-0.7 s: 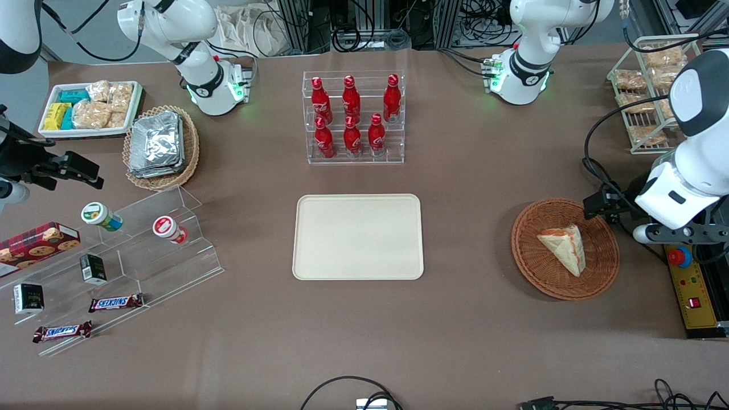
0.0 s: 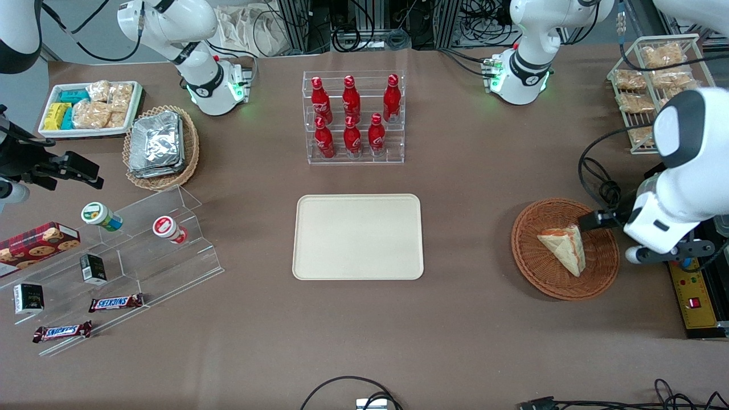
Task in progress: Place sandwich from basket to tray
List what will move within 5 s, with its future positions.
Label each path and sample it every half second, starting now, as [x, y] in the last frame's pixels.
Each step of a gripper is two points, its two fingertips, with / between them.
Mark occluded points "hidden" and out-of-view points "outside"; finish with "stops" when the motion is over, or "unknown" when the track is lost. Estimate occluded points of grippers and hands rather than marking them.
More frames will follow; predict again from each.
triangular sandwich: [566, 247] [566, 247] [566, 247] [566, 247] [566, 247] [566, 247] [568, 247] [530, 252] [473, 254] [406, 253] [397, 251]
gripper: [583, 228]/[623, 222] [561, 252]/[591, 235] [551, 248]/[575, 229] [554, 248]/[578, 228] [566, 242]/[588, 222] [557, 243]/[574, 227] [563, 235]/[572, 229] [565, 243]/[573, 241] [471, 224]/[479, 224] [408, 236]/[415, 236] [398, 238]/[405, 238]

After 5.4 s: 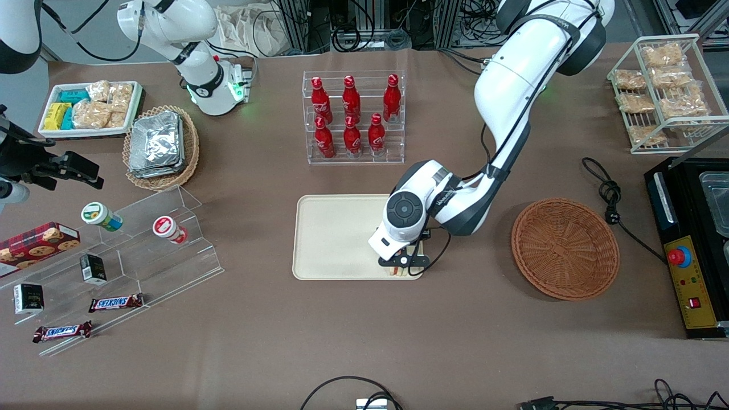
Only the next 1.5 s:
gripper: [395, 239]/[412, 239] [395, 222]/[428, 221] [451, 177]/[488, 178] [536, 185]/[577, 179]

